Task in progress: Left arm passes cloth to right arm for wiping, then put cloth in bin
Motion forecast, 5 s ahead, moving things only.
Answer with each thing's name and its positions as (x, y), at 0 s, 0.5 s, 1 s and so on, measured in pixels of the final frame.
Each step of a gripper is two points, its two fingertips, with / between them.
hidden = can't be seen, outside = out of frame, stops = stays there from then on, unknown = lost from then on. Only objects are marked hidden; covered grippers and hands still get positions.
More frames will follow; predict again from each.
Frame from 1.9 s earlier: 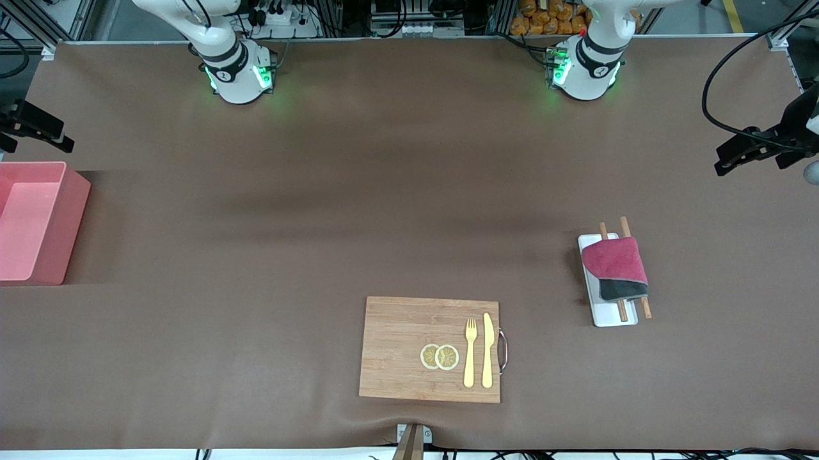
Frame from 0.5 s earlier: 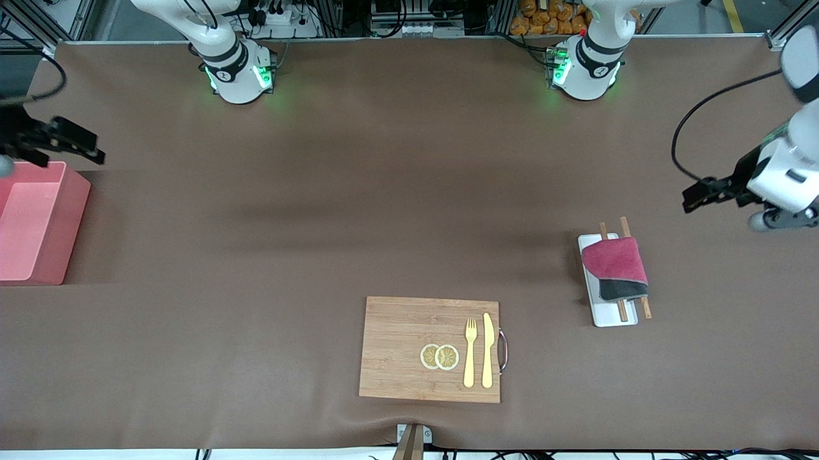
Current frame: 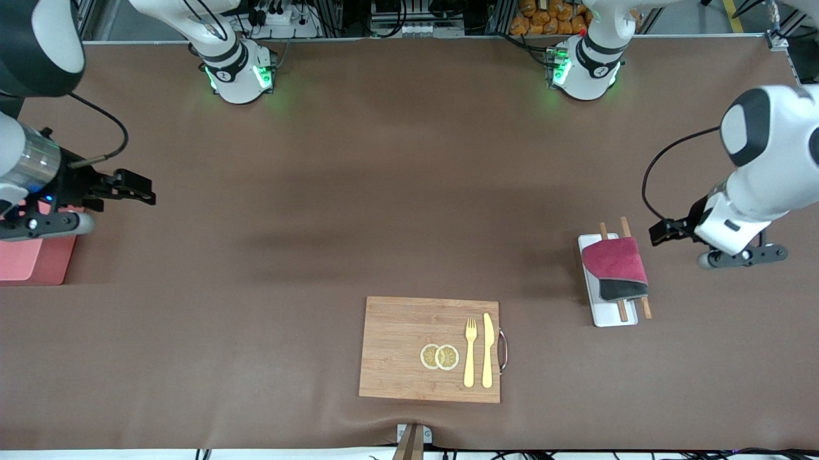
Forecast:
pink and grey cloth: (616, 267) (616, 267) (616, 267) (616, 267) (616, 267) (616, 268) (616, 268) (599, 267) (531, 255) (444, 230) (401, 235)
robot's left gripper: (655, 243)/(693, 239) (638, 262)/(665, 259) (632, 266)/(654, 264) (631, 267)/(650, 265) (633, 267)/(647, 266) (633, 267)/(643, 266) (637, 268)/(638, 268) (605, 268)/(606, 268) (535, 257)/(536, 257) (442, 228)/(443, 227) (406, 230)/(406, 229)
robot's right gripper: (105, 206)/(153, 200) (144, 234)/(190, 225) (149, 242)/(195, 234) (173, 262)/(216, 252) (200, 248)/(234, 245) (227, 228)/(258, 238) (242, 220)/(270, 235) (255, 213)/(279, 235) (272, 219)/(292, 244) (300, 222)/(318, 249) (343, 216)/(359, 242)

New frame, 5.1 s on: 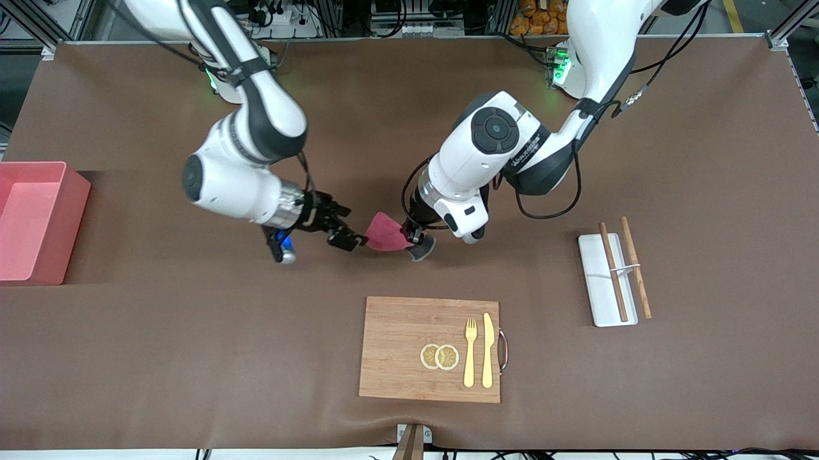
pink and grey cloth: (397, 236) (394, 239) (395, 239) (393, 236) (389, 235) (373, 237) (310, 240) (212, 247) (109, 241) (72, 235) (115, 253)
robot's left gripper: (404, 232)/(404, 231) (397, 235)/(397, 234) (398, 237)/(398, 236) (395, 236)/(395, 235) (394, 237)/(394, 235) (408, 248)/(412, 218) (502, 245)/(516, 203) (608, 232)/(633, 199) (659, 218)/(697, 194) (686, 209)/(730, 192) (709, 188)/(763, 181)
robot's right gripper: (350, 214)/(366, 240) (365, 208)/(381, 235) (365, 216)/(378, 240) (374, 228)/(375, 231) (369, 232)/(369, 232) (357, 232)/(357, 232) (298, 246)/(299, 246) (185, 252)/(186, 252) (74, 240)/(75, 240) (33, 226)/(34, 226) (89, 253)/(89, 253)

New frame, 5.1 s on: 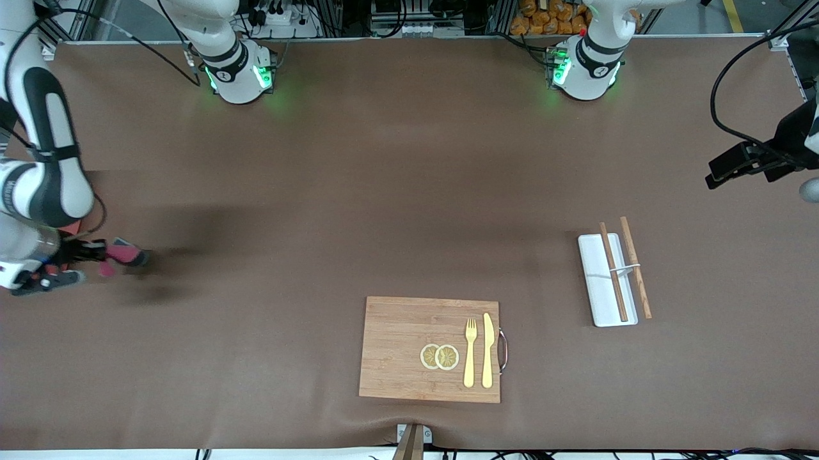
pink and grey cloth: (123, 257) (241, 267) (284, 247) (169, 227) (48, 207) (13, 217) (12, 227) (21, 230) stops
robot's left gripper: (710, 184)/(764, 177) (712, 176)/(766, 169) (715, 169)/(770, 161) (714, 169)/(768, 161) (712, 169)/(766, 162) (712, 169)/(766, 162) (712, 169)/(766, 162) (712, 169)/(766, 162) (712, 169)/(766, 162) (711, 169)/(766, 162) (705, 163)/(760, 159)
robot's right gripper: (102, 258)/(103, 258) (220, 269)/(220, 269) (262, 244)/(263, 244) (118, 218)/(119, 218) outside outside outside outside/(50, 217) (59, 181)/(111, 181) (43, 161)/(94, 163) (22, 144)/(73, 151)

